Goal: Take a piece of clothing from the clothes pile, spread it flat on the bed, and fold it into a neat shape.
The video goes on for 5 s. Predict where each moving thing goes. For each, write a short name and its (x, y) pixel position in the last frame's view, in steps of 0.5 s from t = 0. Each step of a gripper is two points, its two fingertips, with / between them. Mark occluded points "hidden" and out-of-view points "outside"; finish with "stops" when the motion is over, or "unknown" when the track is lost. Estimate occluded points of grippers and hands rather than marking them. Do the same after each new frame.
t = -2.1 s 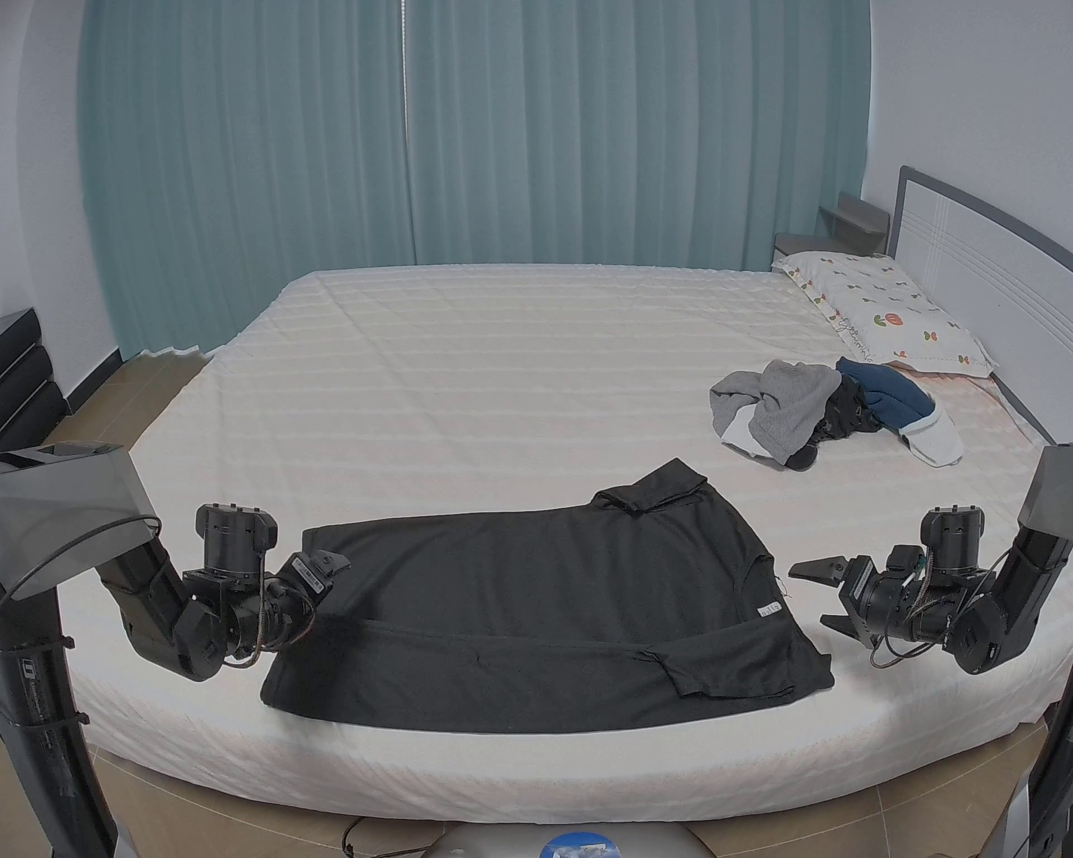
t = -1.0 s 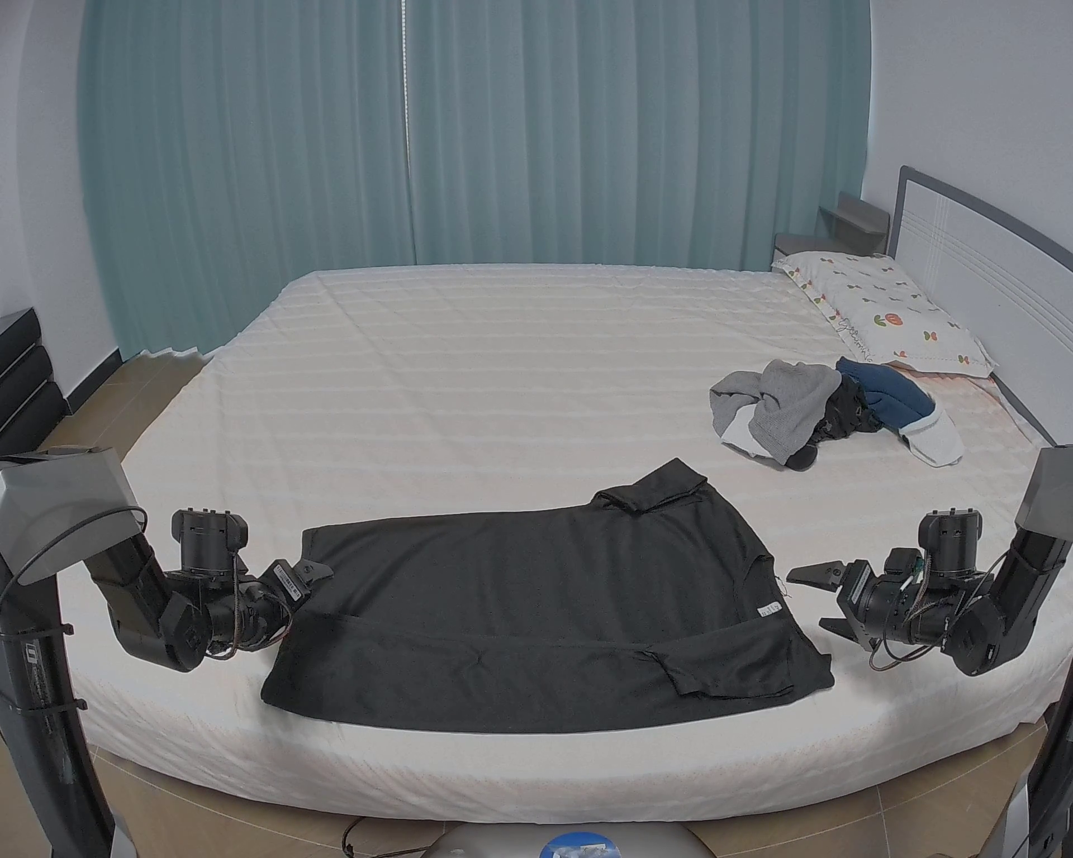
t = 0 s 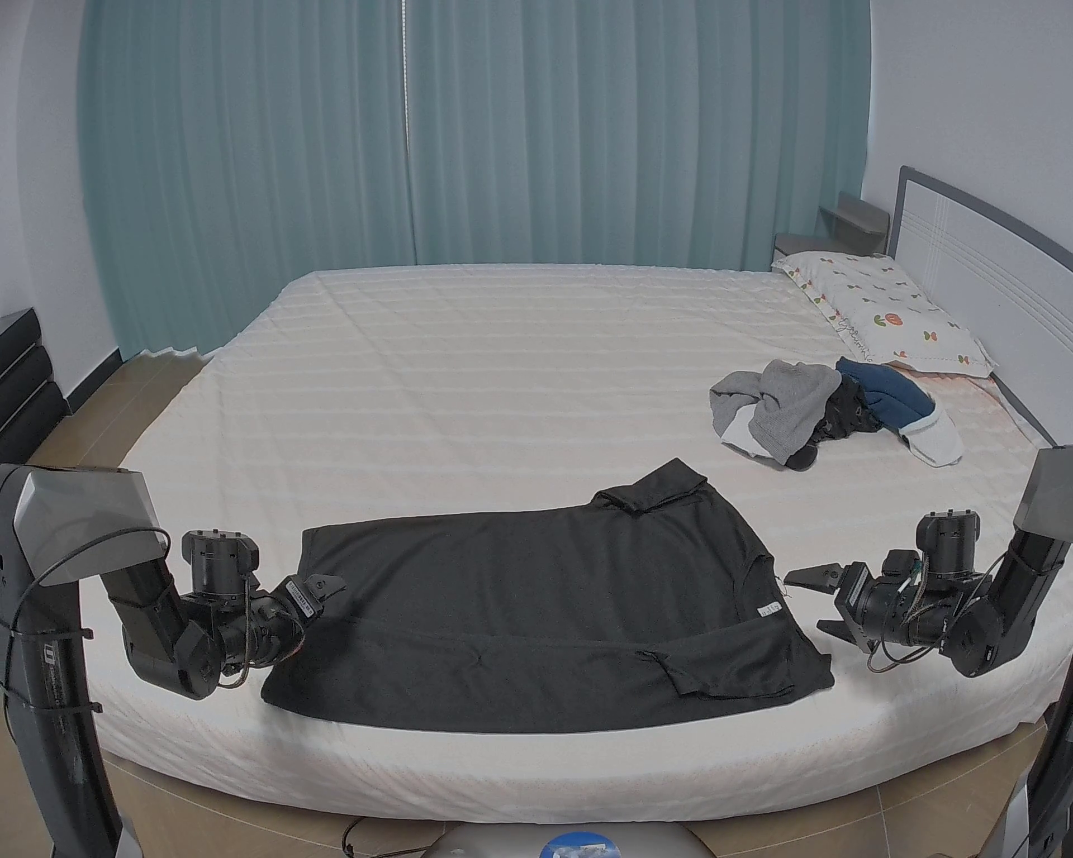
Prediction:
robot's left gripper: (296, 628)/(341, 585) (305, 617)/(312, 611) (297, 610)/(300, 607) (292, 619)/(295, 616) (287, 616)/(290, 613) (287, 615)/(290, 612) (287, 615)/(290, 613) (270, 619)/(273, 617) (252, 635)/(256, 634) (244, 656)/(248, 655) (241, 667)/(245, 667)
robot's right gripper: (790, 571)/(821, 616) (791, 571)/(822, 616) (792, 569)/(824, 614) (793, 553)/(831, 588) (752, 576)/(796, 602) (748, 592)/(790, 614) (778, 606)/(780, 607) (808, 603)/(811, 604) (832, 609)/(834, 609) (850, 625)/(853, 625) (855, 635)/(858, 635)

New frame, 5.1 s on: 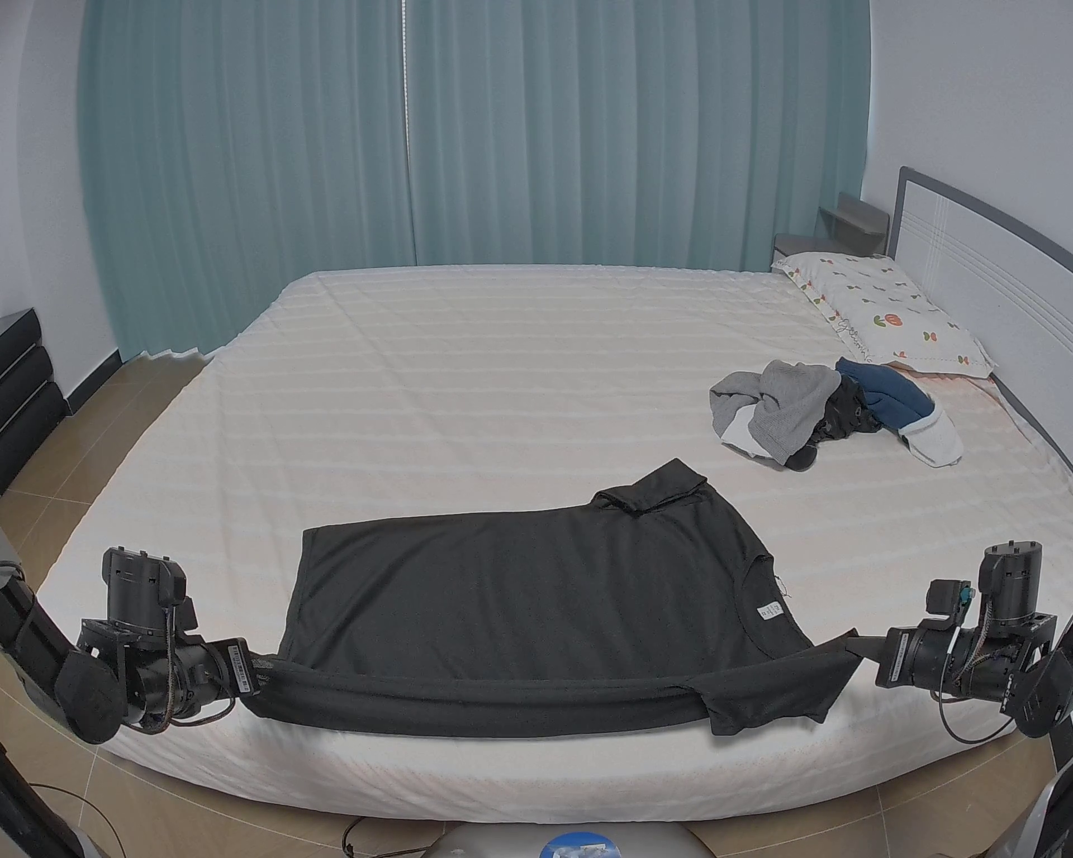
black T-shirt: (558, 620) (558, 620) (558, 618) (556, 618) (550, 618) (544, 618) (533, 625) (526, 655) (525, 660) (526, 659) (523, 635)
robot's left gripper: (241, 663)/(245, 662) (257, 651)/(261, 650) (274, 653)/(278, 652) (281, 654)/(285, 653) (254, 663)/(315, 636) (248, 638)/(307, 602) (248, 624)/(306, 586) (240, 608)/(293, 565) stops
robot's right gripper: (854, 633)/(857, 633) (834, 613)/(837, 613) (813, 604)/(816, 605) (800, 607)/(802, 608) (773, 597)/(823, 612) (783, 581)/(831, 601) stops

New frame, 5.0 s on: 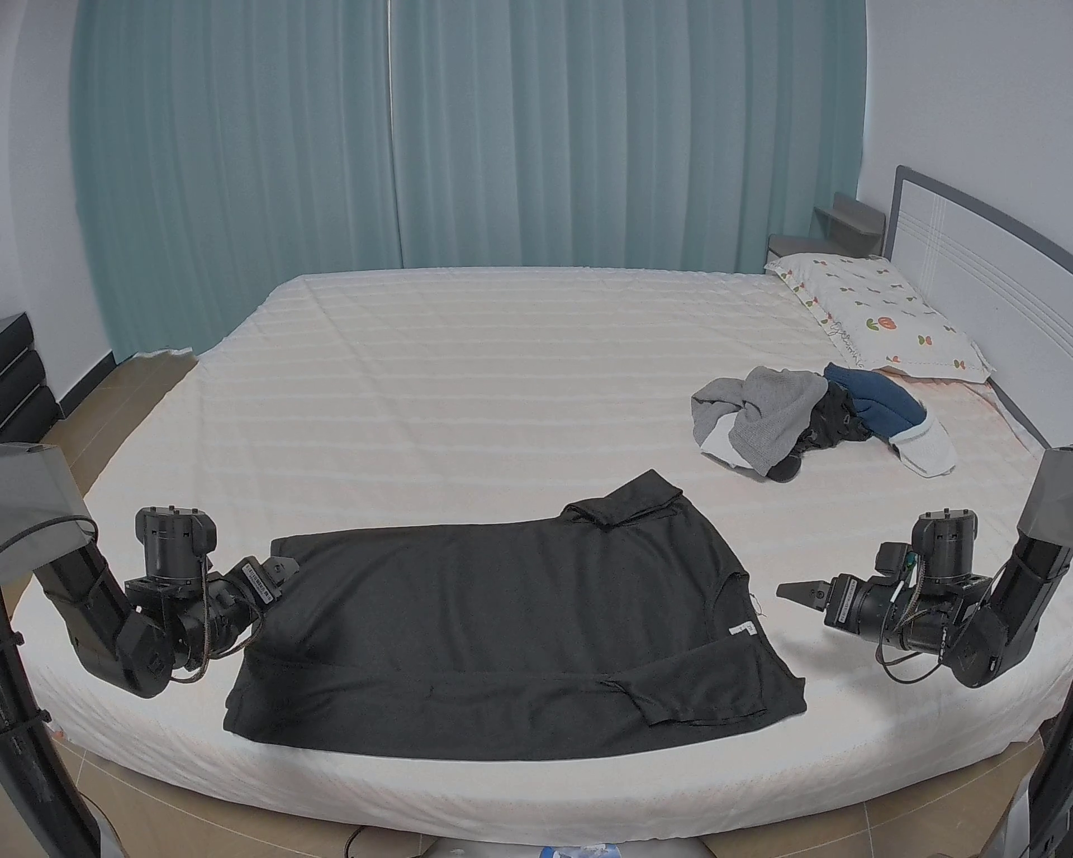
black T-shirt: (523, 635) (536, 633) (557, 636) (563, 648) (561, 664) stops
robot's left gripper: (241, 611)/(293, 567) (242, 607)/(293, 561) (242, 609)/(293, 563) (248, 610)/(299, 564) (256, 612)/(306, 567) (273, 572)/(318, 527) (283, 570)/(325, 528) (295, 579)/(337, 542) (302, 565)/(305, 563) (300, 571)/(303, 569) (302, 577)/(305, 574)
robot's right gripper: (782, 582)/(830, 602) (782, 582)/(831, 602) (782, 582)/(830, 602) (780, 584)/(828, 603) (780, 585)/(828, 604) (779, 591)/(827, 611) (779, 591)/(822, 621) (778, 591)/(821, 620) (774, 575)/(817, 605) (699, 533)/(749, 562) (641, 517)/(694, 546)

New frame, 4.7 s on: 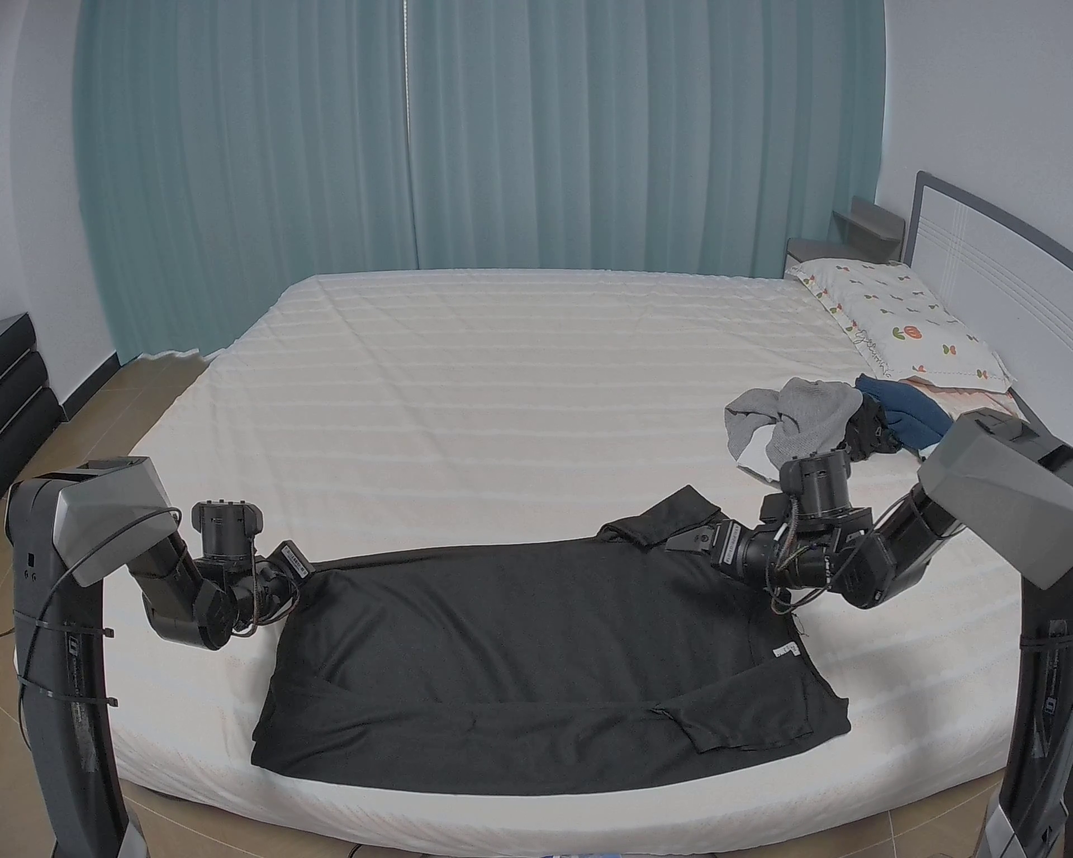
robot's right gripper: (668, 538)/(721, 565) (632, 508)/(685, 537) (621, 451)/(672, 480) (631, 428)/(683, 448) (638, 457)/(688, 490) (630, 491)/(680, 528) (617, 449)/(662, 484) (633, 421)/(680, 449) (686, 456)/(734, 482) (700, 484)/(747, 506) (686, 490)/(732, 510)

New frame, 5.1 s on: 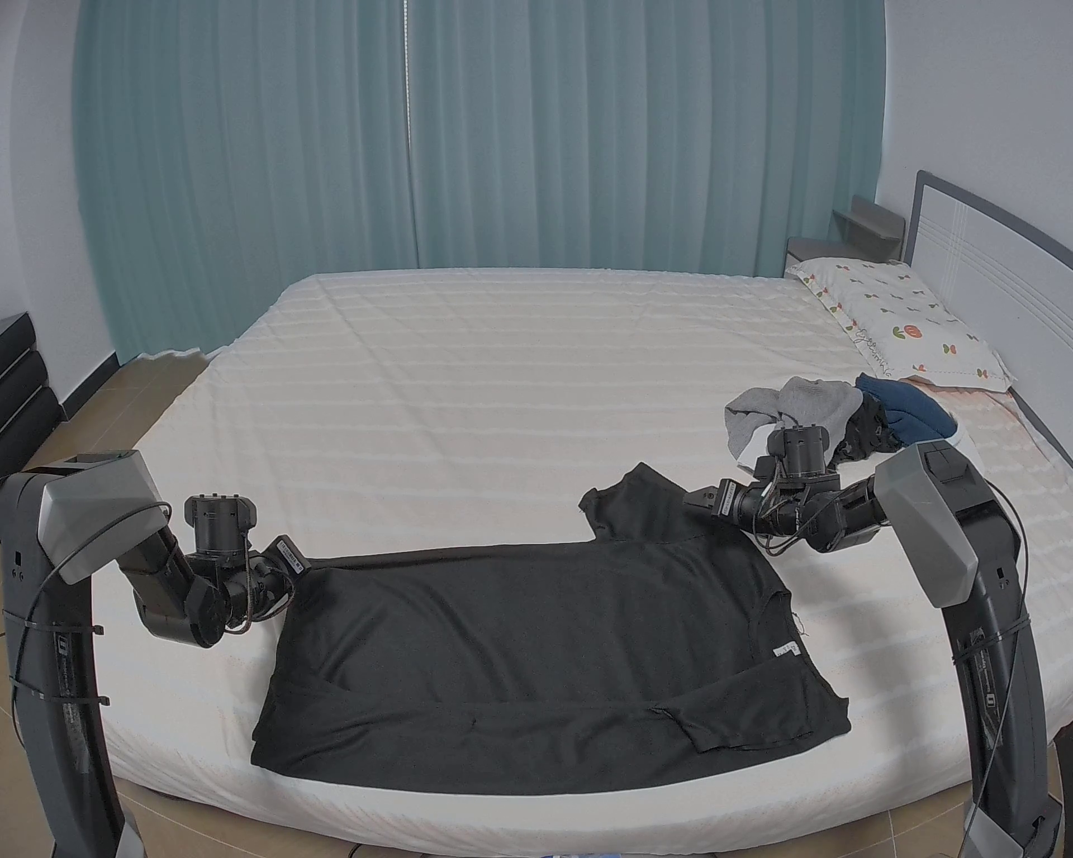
black T-shirt: (562, 655) (560, 652) (558, 649) (556, 647) (552, 650) (552, 664) (554, 681) (557, 696) stops
robot's left gripper: (297, 569)/(300, 567) (295, 568)/(297, 566) (289, 558)/(291, 556) (283, 552)/(285, 549) (279, 556)/(282, 554) (273, 574)/(277, 573) (266, 612)/(270, 612) (276, 670)/(280, 671) (249, 665)/(313, 687) (227, 644)/(297, 654) (252, 691)/(308, 651)
robot's right gripper: (691, 493)/(727, 508) (722, 497)/(724, 499) (734, 470)/(736, 472) (759, 459)/(761, 461) (760, 475)/(762, 476) (771, 513)/(773, 515) (793, 572)/(796, 573) (804, 627)/(807, 627) (787, 624)/(831, 629) (788, 575)/(825, 612) (789, 577)/(824, 618)

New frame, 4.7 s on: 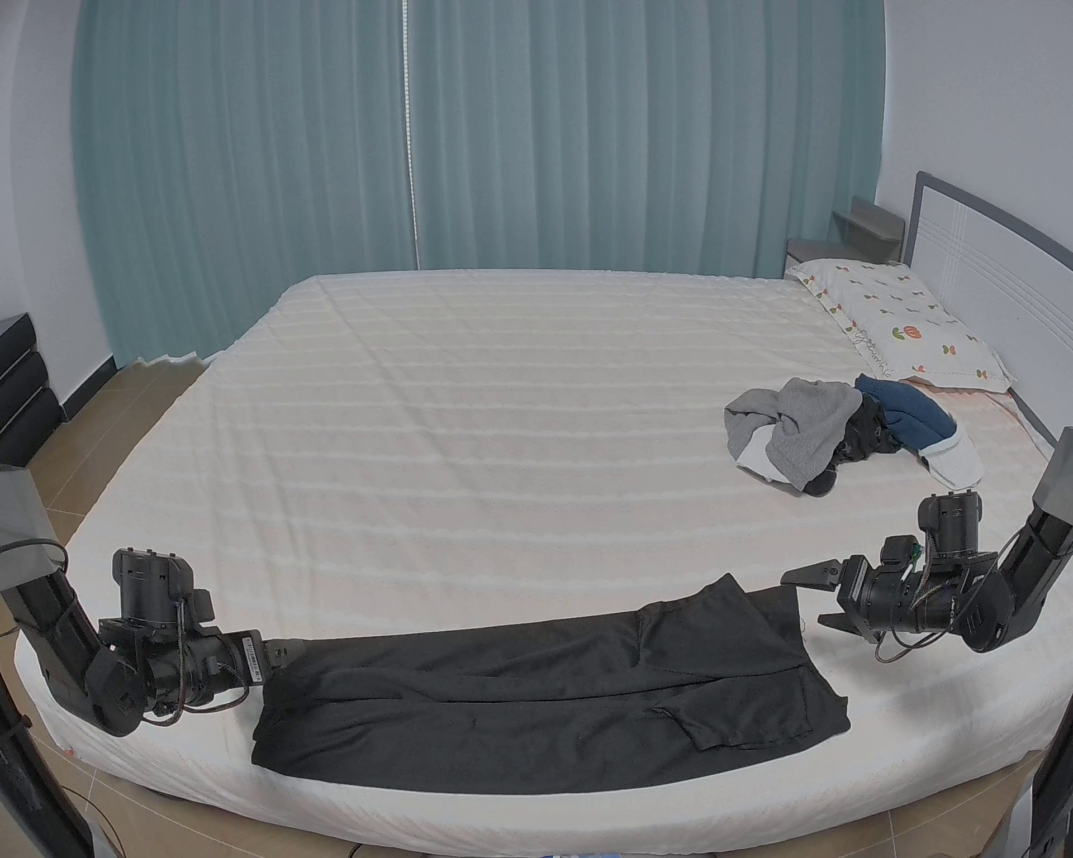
black T-shirt: (557, 697) (557, 697) (557, 697) (555, 696) (553, 695) (552, 694) (552, 694) (552, 694) (540, 670) (544, 687) (554, 699)
robot's left gripper: (234, 658)/(301, 647) (261, 710)/(315, 668) (268, 699)/(309, 661) (270, 664)/(273, 661) (256, 633)/(259, 630) (255, 630)/(258, 627) (256, 629)/(259, 625) (256, 629)/(259, 626) (238, 574)/(240, 571) (242, 614)/(244, 611) (259, 678)/(262, 676)
robot's right gripper: (787, 572)/(822, 611) (790, 580)/(825, 622) (787, 581)/(827, 623) (767, 592)/(806, 644) (748, 614)/(793, 663) (744, 621)/(789, 668) (742, 614)/(785, 658) (772, 624)/(775, 627) (787, 540)/(789, 543) (794, 586)/(796, 589) (793, 630)/(796, 632)

